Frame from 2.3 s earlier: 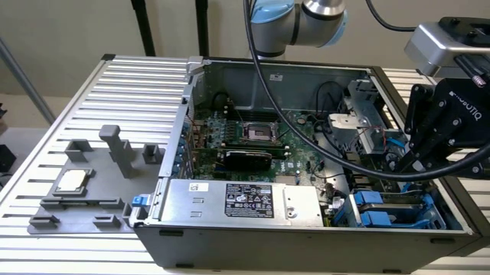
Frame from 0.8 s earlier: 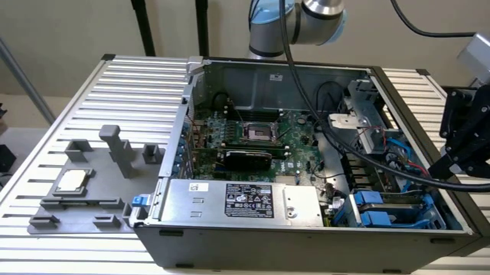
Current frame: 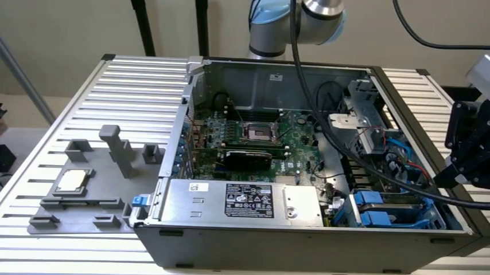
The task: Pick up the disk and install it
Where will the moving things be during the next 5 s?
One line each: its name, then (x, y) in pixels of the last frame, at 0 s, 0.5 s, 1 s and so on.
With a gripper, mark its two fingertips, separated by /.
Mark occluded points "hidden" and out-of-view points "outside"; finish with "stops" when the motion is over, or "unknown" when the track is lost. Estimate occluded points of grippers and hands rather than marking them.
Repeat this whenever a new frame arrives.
gripper: (443, 180)/(444, 180) (441, 186)/(444, 191) (435, 187)/(447, 205) (431, 189)/(443, 208) (426, 189)/(438, 207) (424, 186)/(435, 204) (421, 183)/(432, 201) (419, 182)/(430, 200) (417, 180)/(428, 197) (416, 178)/(427, 195) (416, 178)/(426, 193)

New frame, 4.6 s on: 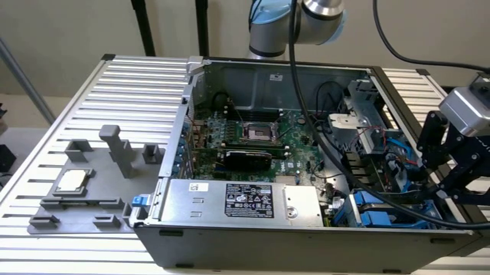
drive cable with connector: (410, 182) (410, 182) (409, 182) (409, 181) (403, 180) (395, 178) (392, 178) (393, 179) stops
gripper: (416, 178)/(427, 195) (416, 178)/(426, 193) (417, 180)/(424, 191) (419, 183)/(422, 188) (414, 183)/(417, 187) (401, 183)/(404, 187) (398, 184)/(401, 188) (400, 186)/(403, 190) (402, 188)/(404, 192) stops

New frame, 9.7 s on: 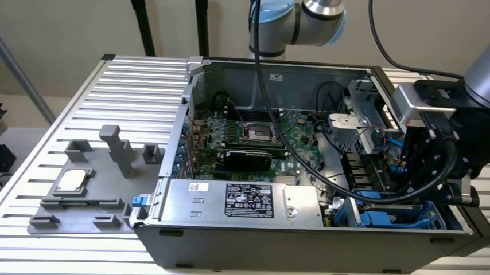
gripper: (401, 190)/(403, 194) (401, 190)/(403, 194) (401, 190)/(403, 194) (402, 190)/(404, 194) (403, 190)/(404, 194) (402, 191)/(403, 195) (401, 192)/(403, 196) (401, 192)/(402, 196) (401, 188)/(405, 197) (403, 184)/(407, 193) (394, 183)/(397, 192)

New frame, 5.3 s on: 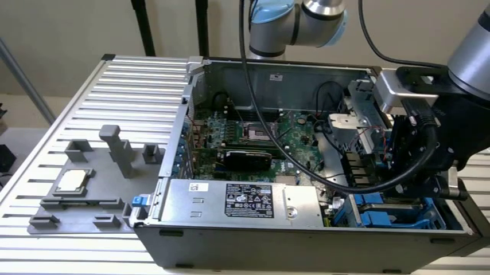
drive cable with connector: (386, 176) (386, 176) (386, 176) (386, 176) (392, 176) (399, 175) stops
gripper: (389, 183)/(392, 192) (389, 183)/(392, 192) (389, 183)/(392, 192) (389, 183)/(392, 192) (394, 177)/(398, 186) (408, 162)/(412, 172) (402, 156)/(406, 165) (399, 154)/(405, 167) (401, 155)/(408, 168) (403, 157)/(409, 171) (403, 160)/(409, 172)

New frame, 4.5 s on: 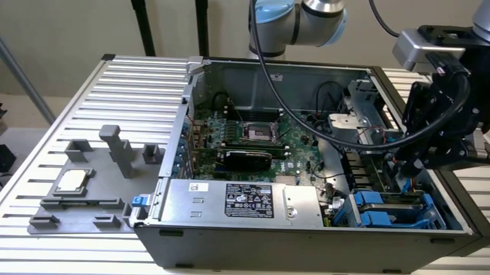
drive cable with connector: (401, 176) (401, 176) (400, 176) (400, 177) (399, 180) (398, 183) (396, 186) stops
gripper: (403, 157)/(409, 171) (403, 160)/(409, 172) (404, 163)/(407, 171) (404, 166)/(406, 170) (403, 170)/(405, 174) (401, 177)/(403, 181) (399, 182)/(400, 186) (397, 184)/(399, 188) stops

